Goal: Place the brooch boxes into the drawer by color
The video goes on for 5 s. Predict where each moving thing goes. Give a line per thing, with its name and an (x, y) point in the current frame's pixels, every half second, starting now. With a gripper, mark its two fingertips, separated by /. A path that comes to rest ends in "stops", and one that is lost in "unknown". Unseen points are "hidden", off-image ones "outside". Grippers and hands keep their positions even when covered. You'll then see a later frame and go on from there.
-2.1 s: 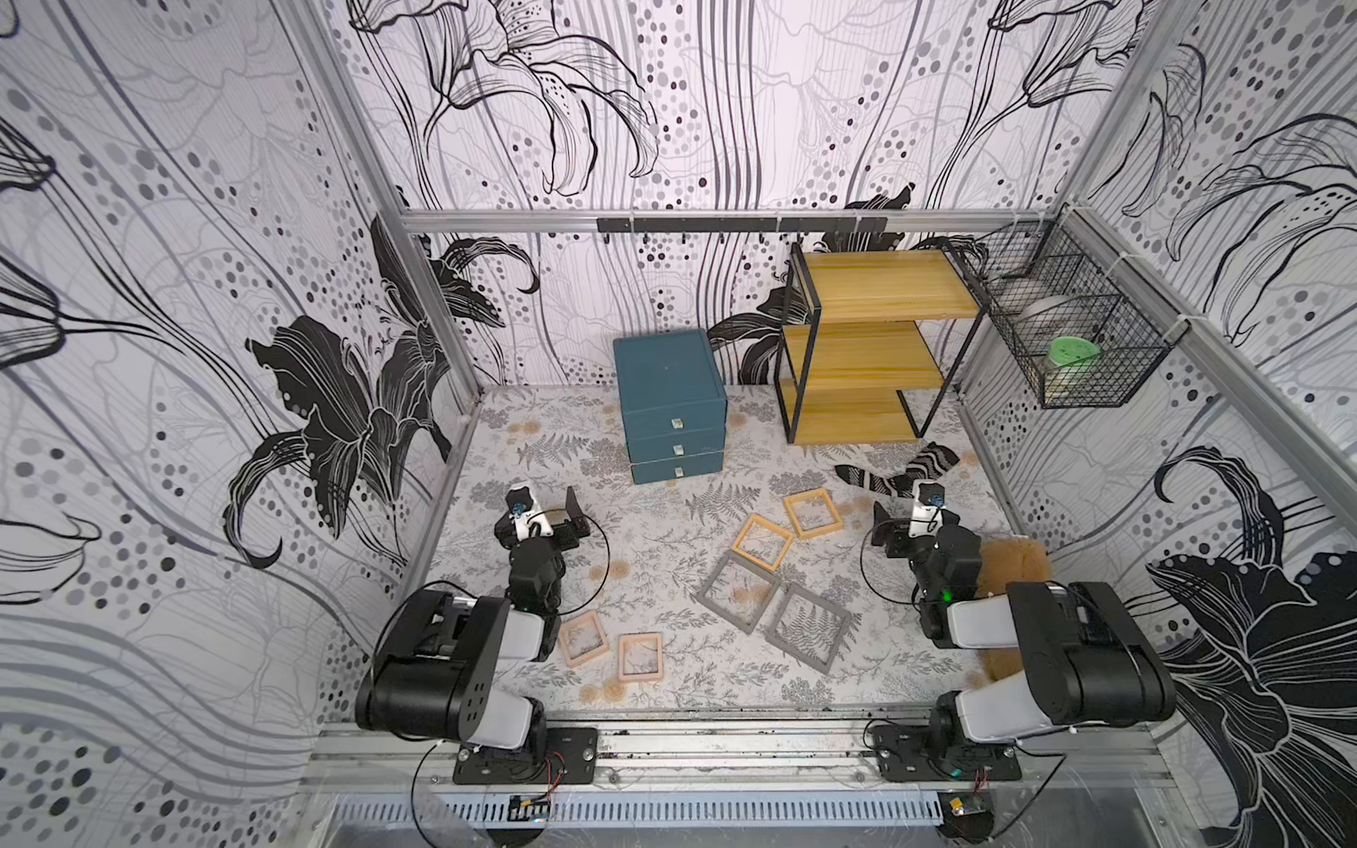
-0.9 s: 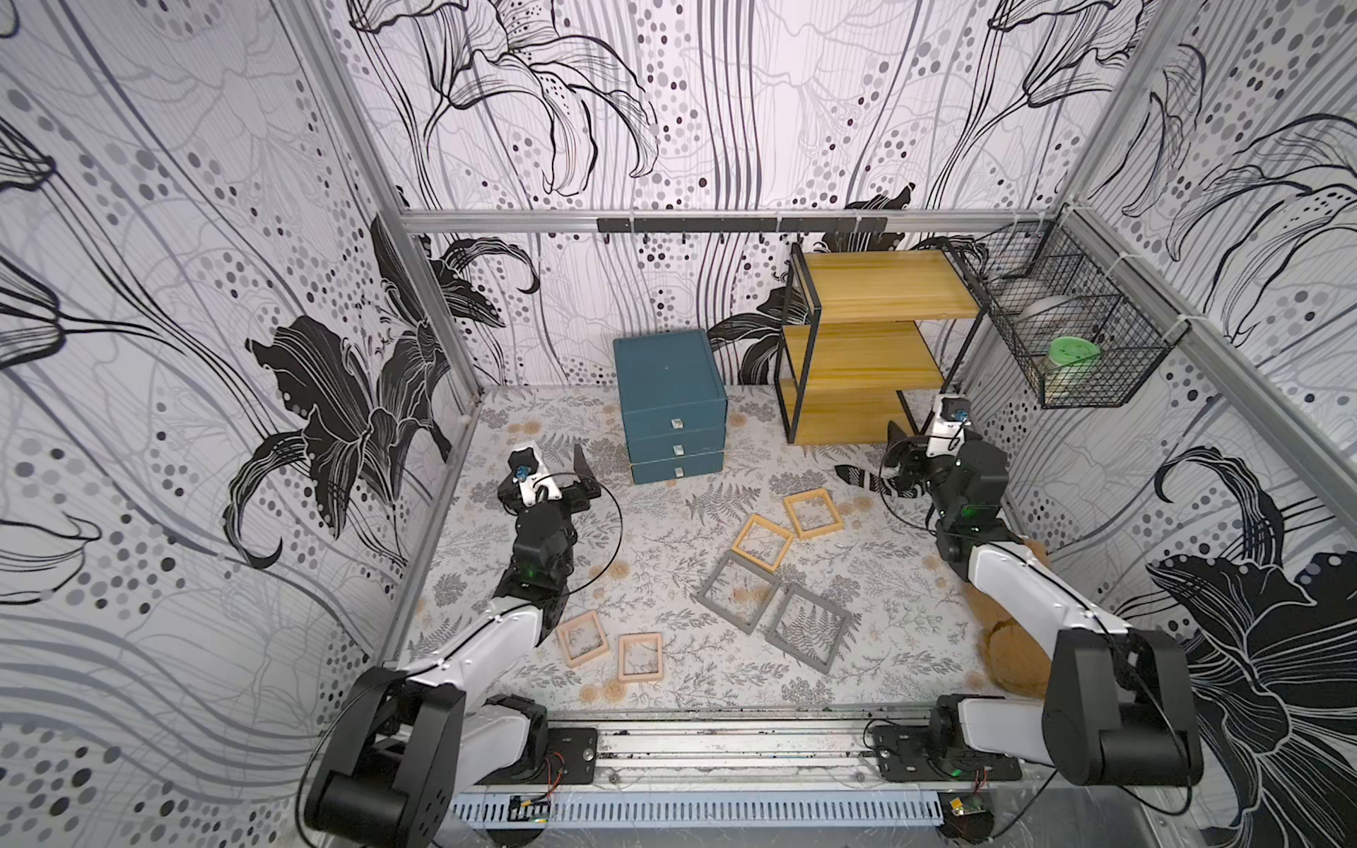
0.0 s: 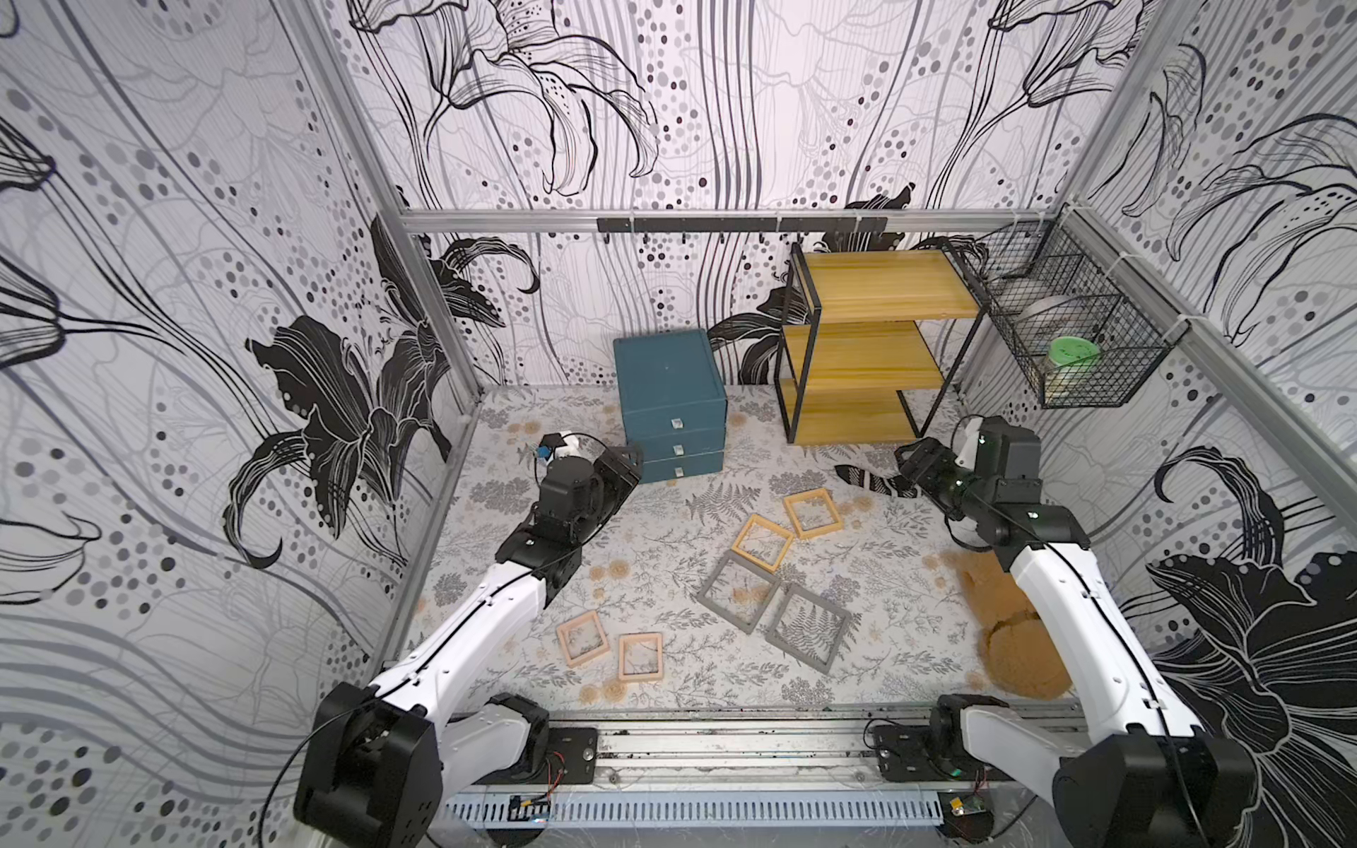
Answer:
teal drawer: (670, 390) (670, 390) (670, 390) (670, 390) (670, 390) (670, 390) (670, 390) (670, 390) (672, 401) (676, 420) (679, 437)
left gripper: (617, 445)/(640, 447) (615, 422)/(634, 433) (614, 396)/(632, 416) (619, 371)/(640, 393) stops
right gripper: (895, 454)/(922, 443) (809, 442)/(838, 425) (734, 432)/(763, 413) (707, 432)/(734, 422) (690, 429)/(713, 422) (678, 422)/(698, 416) (674, 422)/(687, 418) (674, 424)/(681, 420) (677, 436)/(684, 431) (683, 456)/(689, 452) (688, 473)/(694, 469)

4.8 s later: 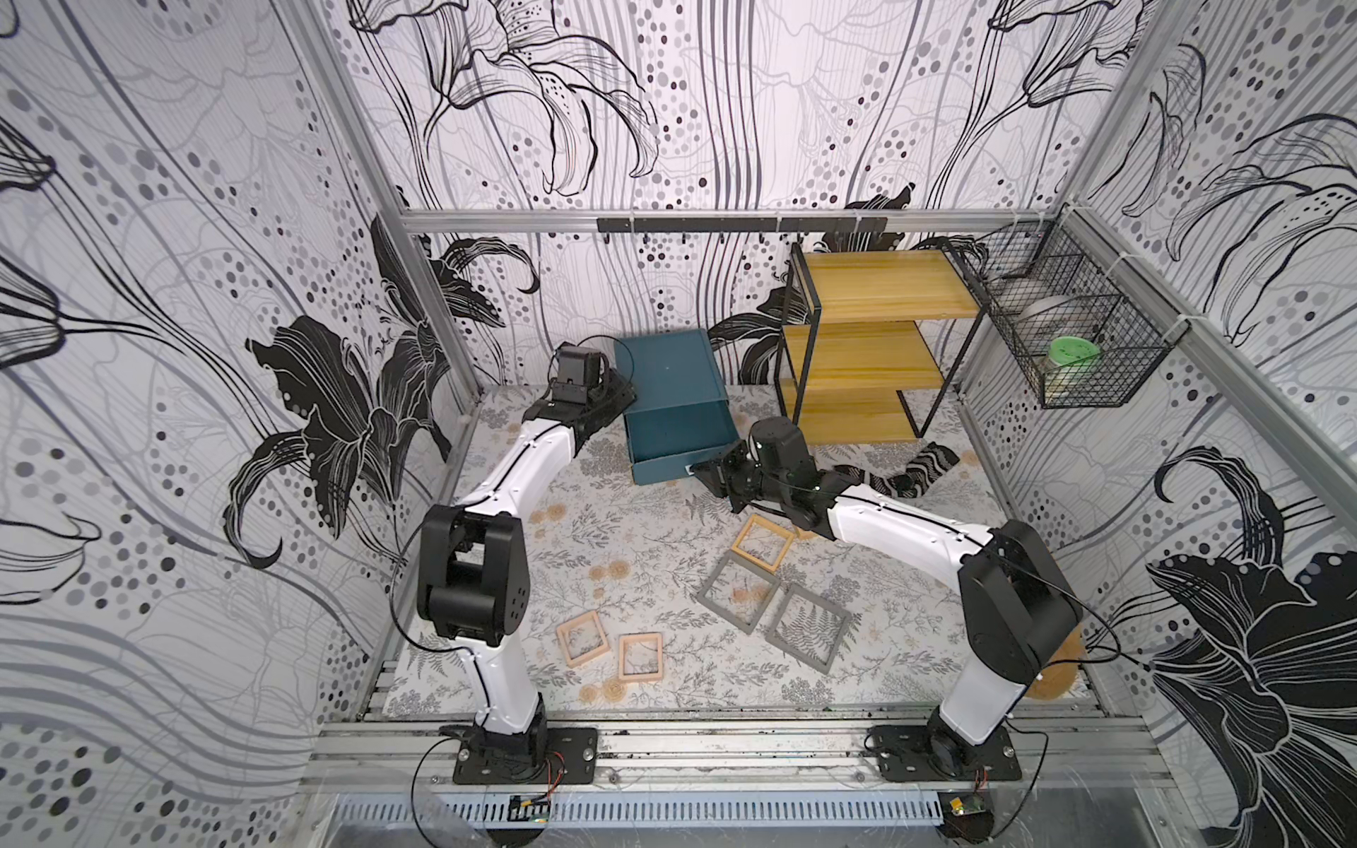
left gripper: (621, 375)/(638, 396) (621, 375)/(638, 396) (621, 375)/(638, 396) (621, 375)/(638, 396) (621, 375)/(638, 396) (609, 367)/(628, 391) (585, 395)/(608, 417) (598, 457)/(618, 459) (618, 494)/(636, 497) (639, 530)/(654, 536) (658, 560)/(671, 567)
right gripper: (687, 469)/(693, 464) (689, 479)/(695, 475) (690, 484)/(697, 479) (693, 489)/(698, 482) (706, 502)/(702, 471) (734, 482)/(723, 451) (794, 462)/(787, 449) (827, 486)/(825, 470) (830, 498)/(826, 479) (832, 510)/(826, 487) (833, 519)/(826, 493)

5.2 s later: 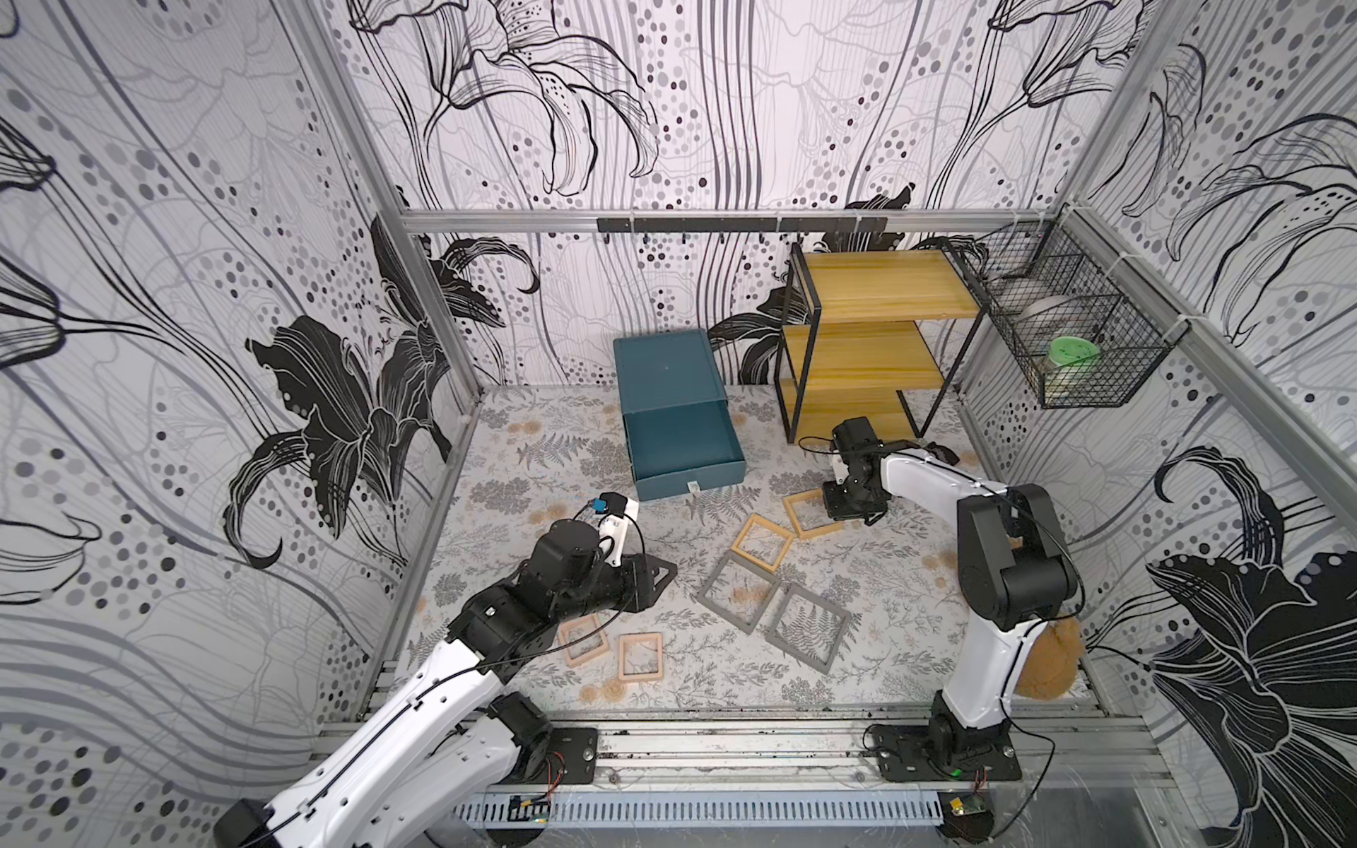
yellow square brooch box: (814, 513) (816, 511) (818, 505) (783, 474) (743, 438) (702, 410) (688, 423) (685, 435) (685, 444) stops
left gripper: (664, 560)/(678, 568) (675, 563)/(688, 572) (680, 564)/(693, 572) (669, 538)/(682, 546) (655, 509)/(670, 516) (632, 480)/(648, 488) (614, 474)/(632, 482) (611, 473)/(630, 481) (612, 473)/(631, 481) (614, 473)/(633, 481) (630, 485)/(648, 493)
right gripper: (831, 517)/(825, 492) (829, 515)/(823, 494) (829, 511)/(824, 498) (795, 481)/(792, 467) (756, 446)/(754, 431) (717, 419)/(715, 404) (702, 431)/(700, 418) (697, 442)/(695, 429) (696, 449)/(694, 436) (699, 452)/(695, 430) (725, 454)/(721, 430)

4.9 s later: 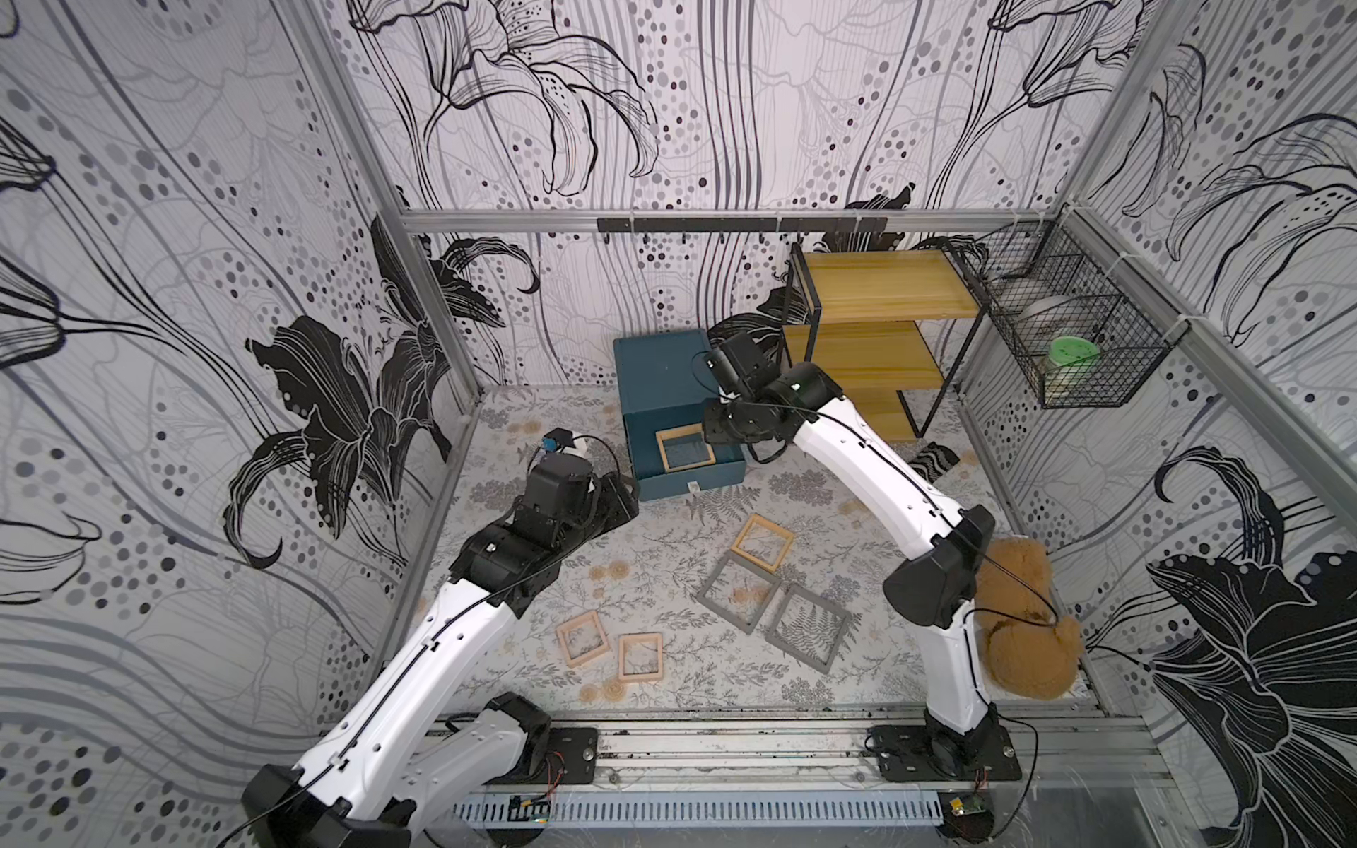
yellow square brooch box: (761, 543) (761, 543) (761, 543) (761, 543) (761, 543) (761, 543) (761, 543) (762, 542) (770, 539) (790, 522) (793, 489)
left gripper: (617, 473)/(636, 481) (666, 517)/(681, 526) (673, 552)/(686, 561) (676, 562)/(689, 570) (678, 562)/(691, 570) (681, 562)/(693, 570) (683, 560)/(695, 568) (683, 559)/(698, 568) (686, 554)/(699, 563) (692, 536)/(705, 543) (684, 518)/(699, 526)
right gripper: (708, 441)/(704, 416) (772, 492)/(770, 469) (780, 549)/(783, 525) (782, 562)/(788, 539) (776, 562)/(782, 538) (768, 558)/(776, 536) (765, 555)/(774, 536) (766, 551)/(772, 540) (773, 548)/(777, 537) (791, 532)/(795, 519) (796, 499)/(798, 487)

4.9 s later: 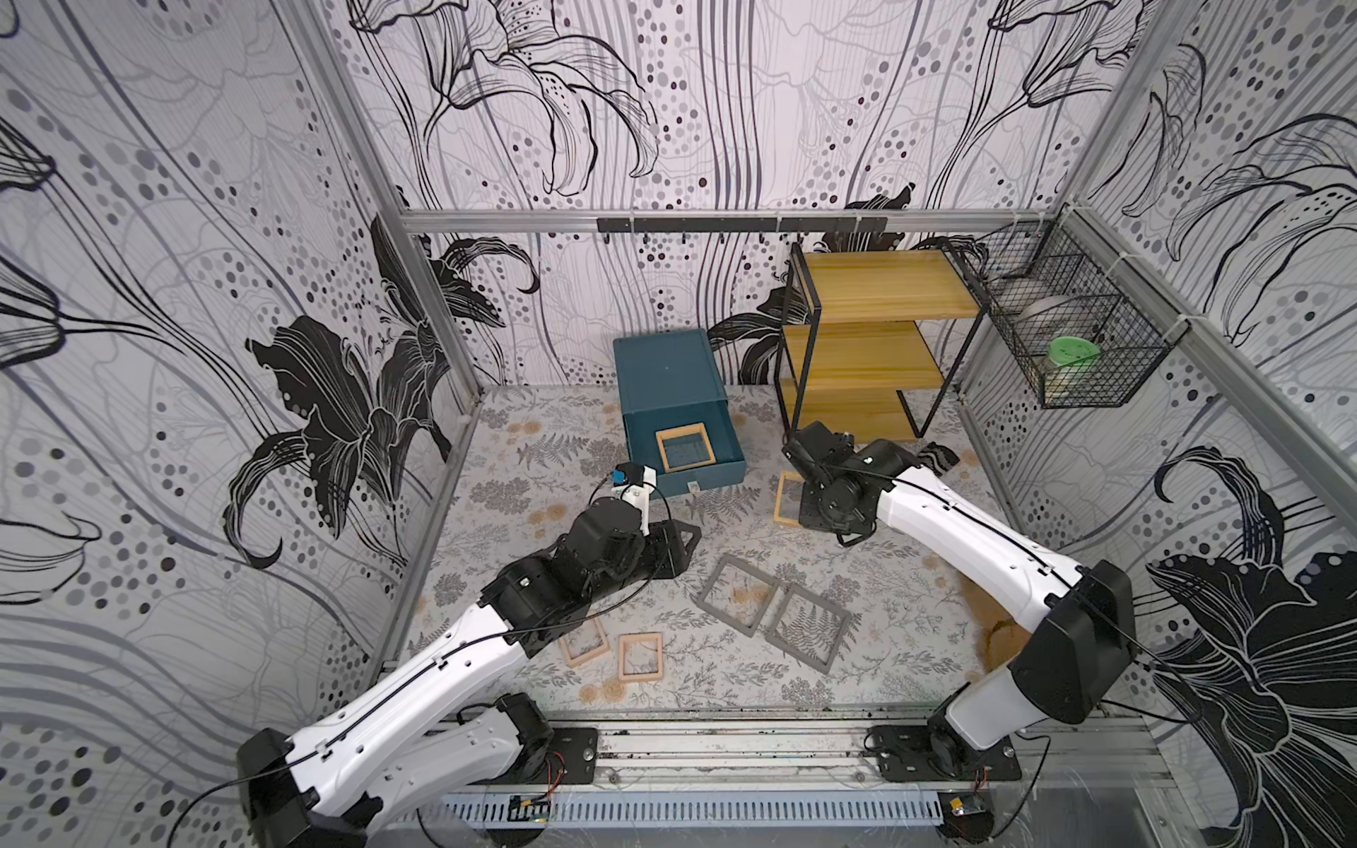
yellow square brooch box: (799, 502) (765, 435) (717, 407) (693, 421) (685, 434) (685, 440) stops
left gripper: (687, 524)/(702, 532) (670, 494)/(687, 502) (628, 469)/(645, 477) (616, 469)/(633, 477) (611, 469)/(628, 477) (610, 469)/(627, 477) (608, 469)/(625, 477) (613, 456)/(630, 466) (619, 412)/(638, 433) (621, 379)/(640, 404) (623, 374)/(642, 400)
right gripper: (801, 513)/(804, 500) (774, 445)/(774, 432) (727, 418)/(725, 405) (706, 431)/(703, 418) (695, 442)/(693, 429) (693, 447)/(691, 432) (693, 454)/(689, 428) (693, 447)/(689, 422) (700, 449)/(697, 425) (705, 462)/(698, 448) (709, 494)/(701, 485)

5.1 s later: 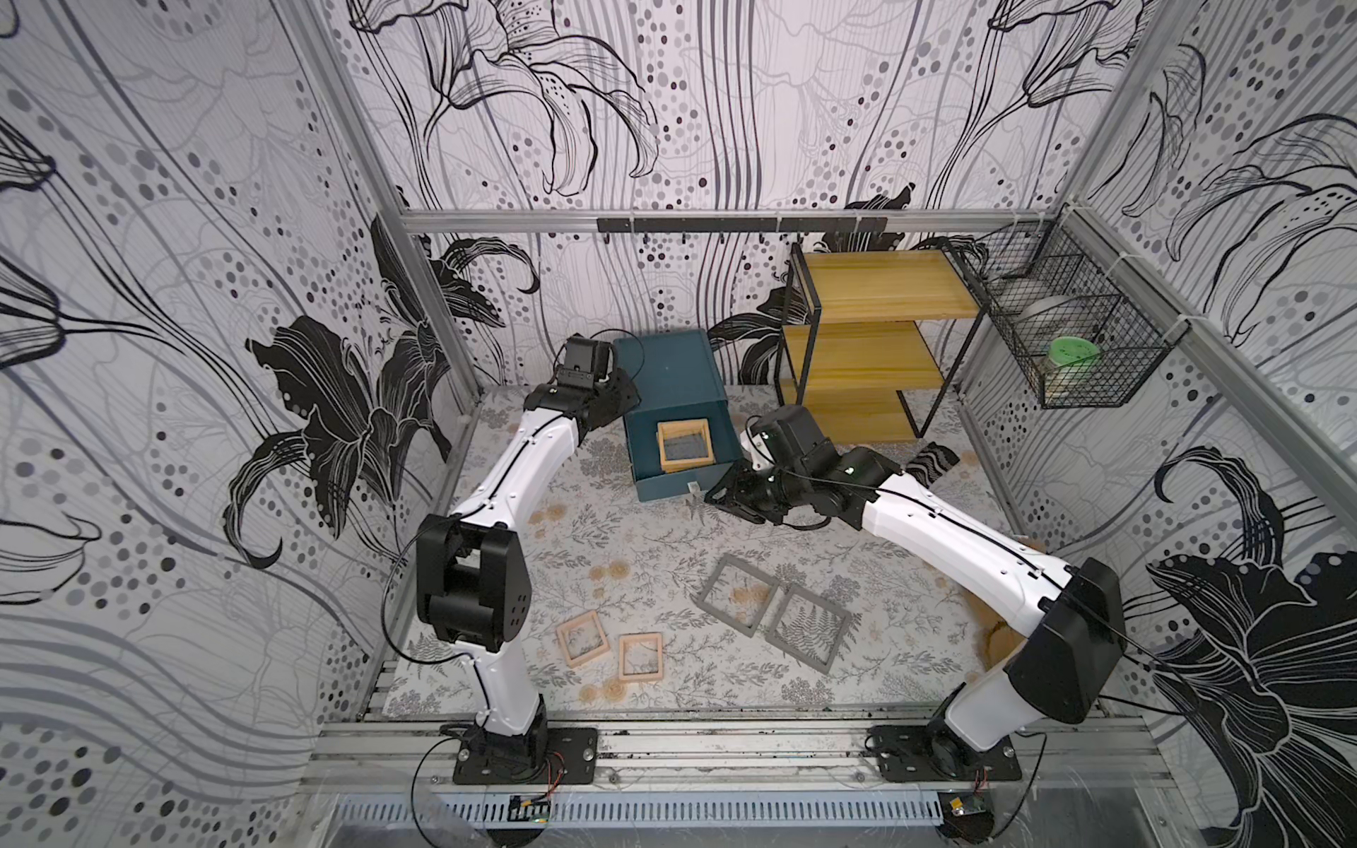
teal drawer: (683, 452) (683, 452) (683, 452) (683, 449) (680, 437) (675, 416) (673, 401) (671, 393) stops
yellow square brooch box: (685, 447) (685, 447) (685, 447) (685, 445) (682, 434) (677, 415) hidden hidden hidden hidden hidden
yellow square brooch box: (685, 445) (685, 445) (685, 445) (685, 443) (682, 431) (677, 411) (673, 397) hidden hidden hidden hidden
right gripper: (710, 505)/(702, 496) (713, 504)/(706, 497) (714, 498)/(708, 492) (709, 488)/(702, 480) (702, 472)/(696, 464) (698, 453)/(692, 447) (693, 439)/(687, 433) (693, 430)/(686, 423) (693, 428)/(687, 422) (702, 441)/(695, 432) (702, 473)/(689, 452)

